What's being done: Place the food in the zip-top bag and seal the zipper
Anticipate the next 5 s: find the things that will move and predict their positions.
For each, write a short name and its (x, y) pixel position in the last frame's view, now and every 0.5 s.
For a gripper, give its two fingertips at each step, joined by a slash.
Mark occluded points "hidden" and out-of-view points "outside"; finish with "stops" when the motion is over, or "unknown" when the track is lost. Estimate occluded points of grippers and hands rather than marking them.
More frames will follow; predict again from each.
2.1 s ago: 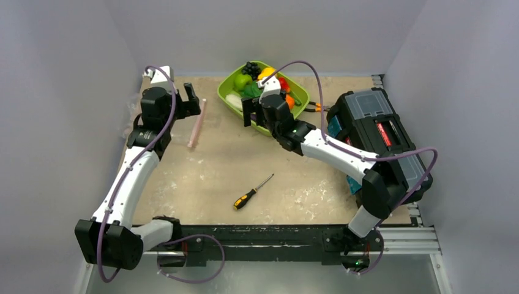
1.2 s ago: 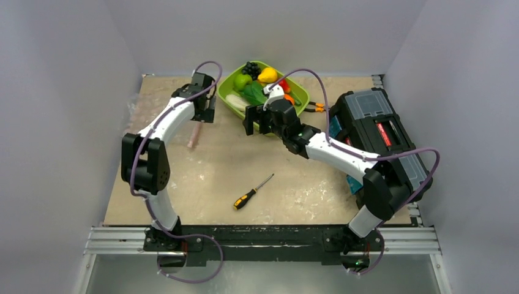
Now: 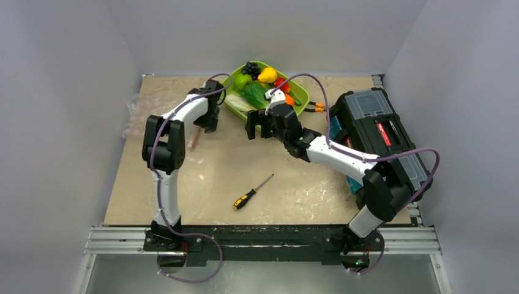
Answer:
clear zip-top bag: (162, 119) (162, 119) (162, 119) (162, 119) (162, 119) (162, 119) (161, 119) (167, 124) (182, 139) (183, 143) (181, 147)
robot's left gripper: (186, 124)/(205, 130) (162, 122)/(184, 125) (188, 111)/(210, 109) (185, 121)/(206, 124) (184, 123)/(197, 127) (187, 127)/(194, 129) (186, 125)/(186, 125) (185, 133)/(185, 133) (202, 145)/(202, 145) (202, 145)/(204, 144) (193, 142)/(210, 143)
robot's right gripper: (245, 126)/(266, 121) (247, 124)/(268, 119) (271, 114)/(292, 113) (270, 114)/(291, 113) (269, 115)/(290, 114) (268, 116)/(289, 114) (265, 120)/(286, 118) (244, 122)/(262, 122) (217, 139)/(232, 140) (216, 137)/(216, 137) (210, 141)/(210, 141)

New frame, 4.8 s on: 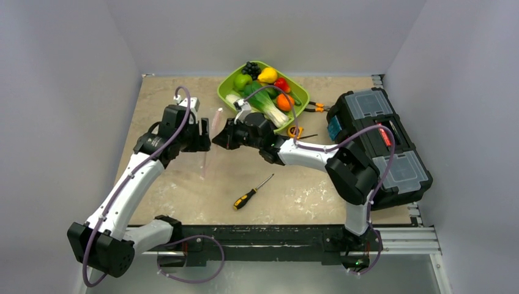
clear zip-top bag: (180, 146) (183, 149) (185, 149) (183, 152) (181, 153) (179, 154) (178, 154) (180, 154) (182, 154) (184, 154) (190, 154)
round orange: (285, 102) (285, 102) (285, 102) (285, 102) (285, 102) hidden hidden (288, 110) (289, 116) (282, 119) (257, 117)
red-orange fruit: (282, 85) (282, 85) (282, 85) (282, 85) (282, 85) hidden hidden hidden hidden hidden (286, 97)
yellow pear: (268, 76) (268, 76) (268, 76) (268, 76) (268, 76) (268, 76) (268, 76) (268, 76) (271, 82) stops
robot's left gripper: (192, 142)/(209, 143) (191, 140)/(204, 141) (198, 131)/(198, 131) (192, 137)/(192, 137) (189, 134)/(189, 134) (191, 135)/(191, 135) (195, 136)/(195, 136) (197, 137)/(197, 137) (198, 138)/(198, 138) (202, 139)/(202, 139) (216, 141)/(216, 141)
robot's right gripper: (212, 141)/(212, 141) (210, 143)/(210, 143) (213, 147)/(213, 147) (210, 138)/(210, 138) (226, 121)/(234, 118) (259, 91)/(273, 88) (277, 94)/(292, 91) (278, 103)/(293, 101) (280, 114)/(297, 112) (279, 110)/(288, 109) (253, 111)/(260, 109)

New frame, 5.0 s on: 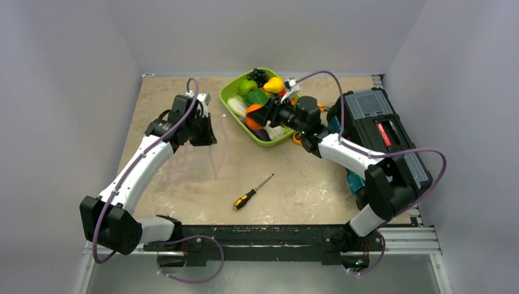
round orange: (255, 117) (230, 143) (230, 145) (192, 155) (179, 158) (178, 159) (178, 159) (178, 159) (177, 159) stops
red-orange fruit: (286, 97) (286, 97) (286, 97) (286, 97) (286, 97) hidden hidden hidden hidden hidden (254, 124)
robot's right gripper: (249, 114)/(255, 112) (227, 142)/(228, 140) (223, 144)/(227, 142) (222, 143)/(229, 139) (228, 135)/(238, 129) (260, 94)/(277, 95) (269, 92)/(285, 90) (277, 94)/(291, 90) (279, 96)/(289, 93) (273, 88)/(284, 87) (246, 127)/(251, 124)

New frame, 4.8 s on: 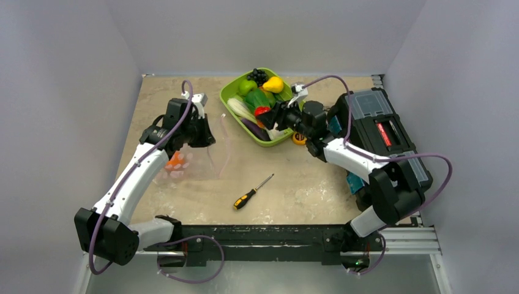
red-orange fruit: (263, 116) (235, 139) (222, 148) (222, 145) (217, 155) (189, 163) stops
robot's right gripper: (258, 116)/(266, 114) (228, 147)/(230, 141) (221, 152)/(225, 147) (217, 144)/(223, 140) (217, 144)/(226, 140) (218, 141)/(228, 136) (232, 109)/(252, 104) (258, 81)/(278, 88) (264, 82)/(280, 93) (263, 78)/(276, 89) (262, 79)/(273, 87)

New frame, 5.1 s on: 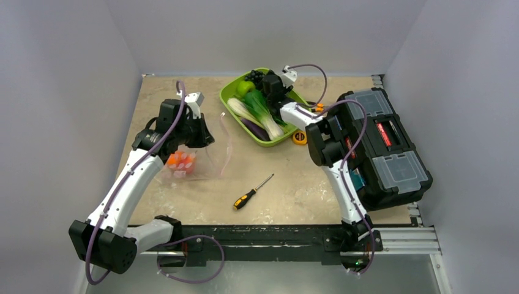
yellow pear: hidden (276, 80) (279, 72) (268, 86) (238, 115) (223, 130) (214, 140) (205, 158) (195, 163) stops
robot's left gripper: (214, 139)/(214, 139) (212, 138)/(212, 138) (212, 140)/(212, 140) (213, 140)/(213, 140) (210, 140)/(210, 140) (206, 137)/(206, 137) (208, 137)/(208, 137) (208, 137)/(208, 137) (204, 135)/(204, 135) stops
robot's right gripper: (262, 80)/(274, 88) (269, 75)/(282, 82) (273, 69)/(289, 73) (264, 80)/(279, 80) (228, 124)/(239, 117) (216, 142)/(224, 131) (209, 154)/(218, 144) (205, 150)/(219, 138) (211, 143)/(227, 130) (237, 106)/(256, 104) (246, 81)/(265, 85)

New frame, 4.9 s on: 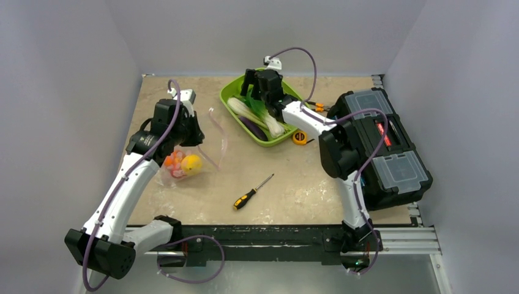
dark grape bunch: (255, 78) (256, 77) (258, 76) (261, 75) (266, 62) (254, 95) (227, 128) (217, 140) (210, 155) (204, 159) (201, 160)
robot's right gripper: (243, 84)/(263, 87) (248, 70)/(266, 76) (247, 71)/(263, 77) (257, 71)/(258, 71) (263, 51)/(264, 51) (255, 87)/(256, 87) (222, 132)/(223, 131) (218, 135)/(218, 134) (213, 153)/(213, 153) (214, 157)/(221, 154) (242, 121)/(252, 118)

